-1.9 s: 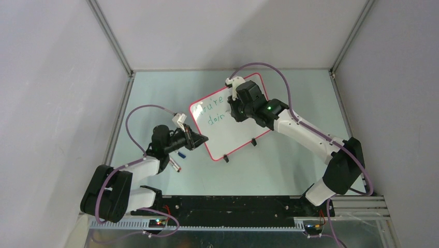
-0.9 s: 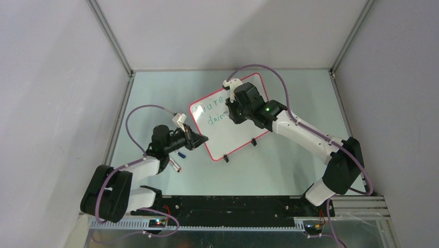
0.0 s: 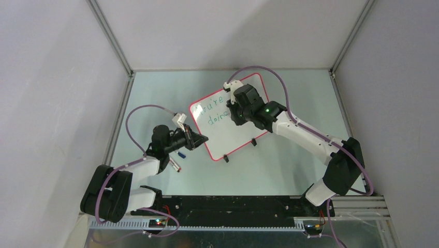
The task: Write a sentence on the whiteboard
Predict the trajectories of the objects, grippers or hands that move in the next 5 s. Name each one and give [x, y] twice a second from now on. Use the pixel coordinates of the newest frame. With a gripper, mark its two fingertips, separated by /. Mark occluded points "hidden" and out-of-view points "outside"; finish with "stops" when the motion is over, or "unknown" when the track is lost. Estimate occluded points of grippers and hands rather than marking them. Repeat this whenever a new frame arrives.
white marker pen: [233, 114] [235, 113] [234, 111] [234, 110] [235, 113] [235, 116] [234, 119] [237, 118] [240, 117] [242, 114] [246, 111]
robot's right gripper: [233, 117]/[234, 116] [234, 117]/[235, 116] [233, 114]/[234, 113] [233, 113]/[234, 113] [234, 116]/[236, 115] [235, 120]/[236, 120] [233, 122]/[234, 121] [235, 117]/[236, 117] [239, 119]/[240, 119] [242, 116]/[243, 115] [243, 114]/[245, 114]

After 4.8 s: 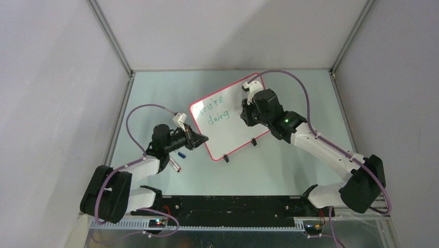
white marker pen: [244, 112] [250, 108] [249, 103] [248, 102] [248, 104] [248, 105] [247, 106] stops
robot's right gripper: [242, 115]/[244, 114] [248, 111]/[249, 110] [246, 106]/[248, 105] [246, 106]/[248, 106] [245, 108]/[246, 107] [245, 108]/[246, 107] [245, 109]/[246, 109] [244, 109]/[245, 109] stops

